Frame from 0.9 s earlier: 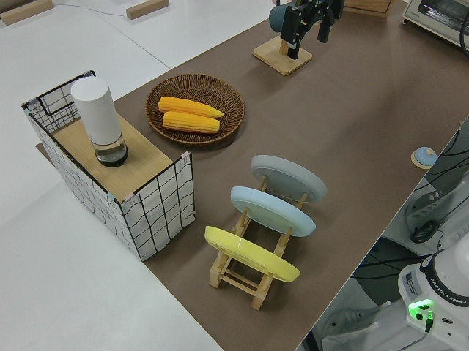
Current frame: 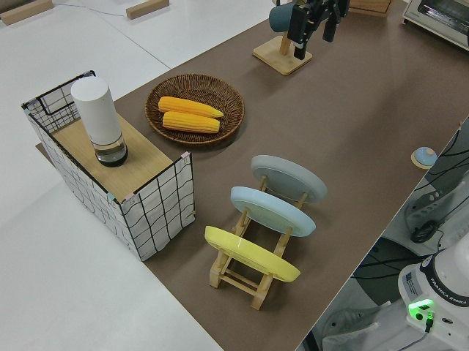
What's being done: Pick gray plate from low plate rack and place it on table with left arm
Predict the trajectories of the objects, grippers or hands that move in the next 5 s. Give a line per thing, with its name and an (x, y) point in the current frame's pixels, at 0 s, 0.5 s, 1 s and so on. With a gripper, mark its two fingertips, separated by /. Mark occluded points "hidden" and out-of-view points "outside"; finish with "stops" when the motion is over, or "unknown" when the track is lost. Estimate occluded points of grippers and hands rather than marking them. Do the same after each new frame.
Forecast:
gray plate: (289, 179) (289, 179) (289, 179) (289, 179) (289, 179) (289, 179) (290, 178) (291, 176) (296, 167) (303, 155) (321, 131)
black robot gripper: (300, 58)/(328, 41) (300, 74)/(327, 57) (291, 101)/(317, 82) (283, 129)/(307, 108) (280, 153)/(302, 131) (278, 175)/(298, 153) (280, 174)/(292, 159) (282, 173)/(287, 166) (287, 163)/(290, 159) (294, 149)/(297, 144) (310, 127)/(313, 123)

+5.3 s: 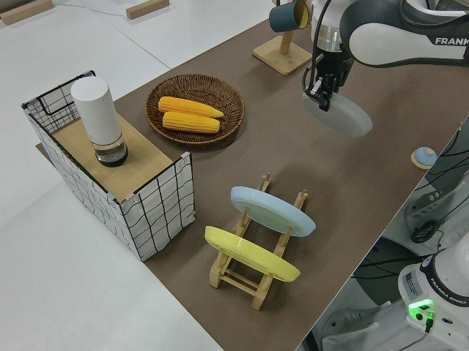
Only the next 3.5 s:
gray plate: (337, 112) (339, 118) (341, 123) (339, 133) (334, 144) stops
black robot gripper: (323, 110)/(326, 106) (324, 118)/(327, 113) (324, 126)/(328, 120) (319, 134)/(331, 126) (311, 144)/(336, 132) (300, 131)/(328, 117) (290, 119)/(320, 103) (283, 110)/(314, 93)

